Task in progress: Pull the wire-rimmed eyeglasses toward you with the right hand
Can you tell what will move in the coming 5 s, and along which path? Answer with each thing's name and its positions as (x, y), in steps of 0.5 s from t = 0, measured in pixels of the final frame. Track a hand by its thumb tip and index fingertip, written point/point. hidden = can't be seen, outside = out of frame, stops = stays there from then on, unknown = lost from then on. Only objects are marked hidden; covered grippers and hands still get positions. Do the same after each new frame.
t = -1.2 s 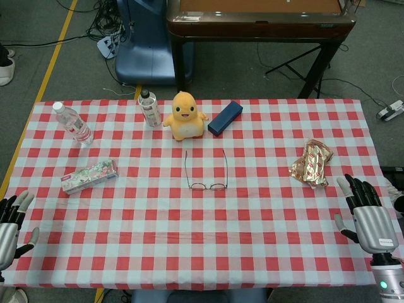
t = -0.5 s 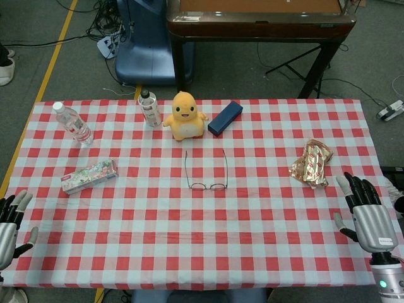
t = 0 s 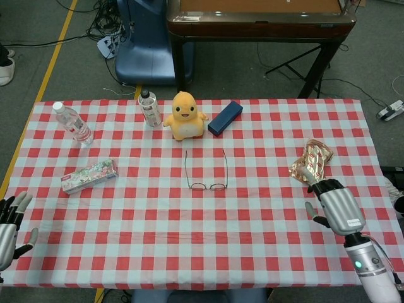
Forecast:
wire-rimmed eyeglasses: (207, 177) (207, 177) (207, 177) (207, 184) (207, 194) (207, 196) (207, 196) (207, 196) (207, 196) (206, 198) (205, 199)
left robot hand: (36, 230)/(30, 196) (33, 231)/(28, 197) (30, 232)/(24, 198) (28, 234)/(22, 200) (27, 235)/(21, 201) (27, 234)/(20, 200) (31, 232)/(25, 198) (33, 232)/(28, 198) (30, 233)/(25, 199) (29, 234)/(23, 200) (27, 234)/(22, 200)
right robot hand: (307, 203)/(300, 169) (261, 198)/(246, 173) (235, 195)/(219, 177) (230, 202)/(213, 185) (230, 211)/(211, 195) (236, 216)/(217, 197) (267, 220)/(247, 196) (266, 209)/(248, 186) (246, 207)/(228, 186) (231, 212)/(212, 193) (221, 215)/(203, 196)

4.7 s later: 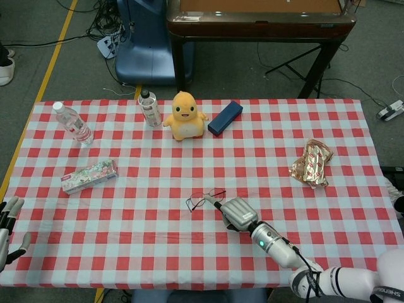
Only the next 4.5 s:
right robot hand: (224, 215)/(205, 196) (219, 214)/(201, 196) (219, 214)/(200, 196) (209, 229)/(187, 212) (201, 223)/(179, 205) (208, 216)/(187, 198) (217, 212)/(199, 193) (220, 211)/(205, 193) (220, 211)/(206, 193) (236, 201)/(221, 179)

